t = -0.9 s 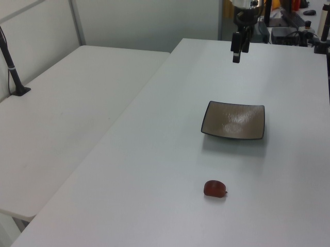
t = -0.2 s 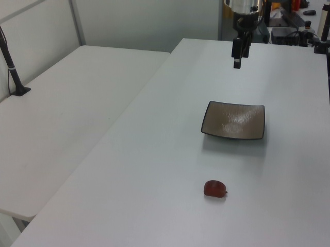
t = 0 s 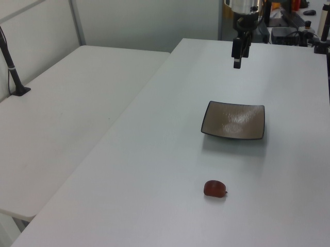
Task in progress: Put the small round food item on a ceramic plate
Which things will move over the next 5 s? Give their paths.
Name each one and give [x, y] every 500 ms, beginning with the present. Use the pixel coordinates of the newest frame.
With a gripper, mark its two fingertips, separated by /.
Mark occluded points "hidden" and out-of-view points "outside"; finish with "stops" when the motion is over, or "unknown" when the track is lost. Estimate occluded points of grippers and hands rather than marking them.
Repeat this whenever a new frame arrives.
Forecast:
small reddish-brown round food item: [215, 189] [215, 189] [215, 189] [215, 189] [215, 189] [215, 189] [215, 186] [227, 155] [222, 122] [228, 110] [230, 118]
gripper: [246, 60]/[238, 70] [237, 66]/[230, 75] [222, 99]/[216, 110] [214, 142]/[210, 157] [220, 175]/[220, 196] [214, 185]/[214, 197] [212, 190]/[212, 192] [226, 157]/[226, 159] [218, 118]/[218, 119] [226, 110]/[226, 112] [232, 107]/[233, 116]

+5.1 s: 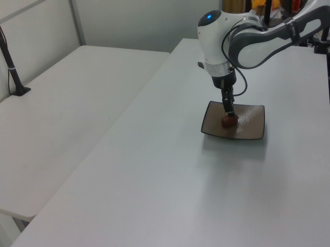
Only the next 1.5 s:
gripper: [232, 105]/[233, 118] [231, 94]/[231, 110] [242, 64]/[239, 75] [252, 51]/[248, 61]

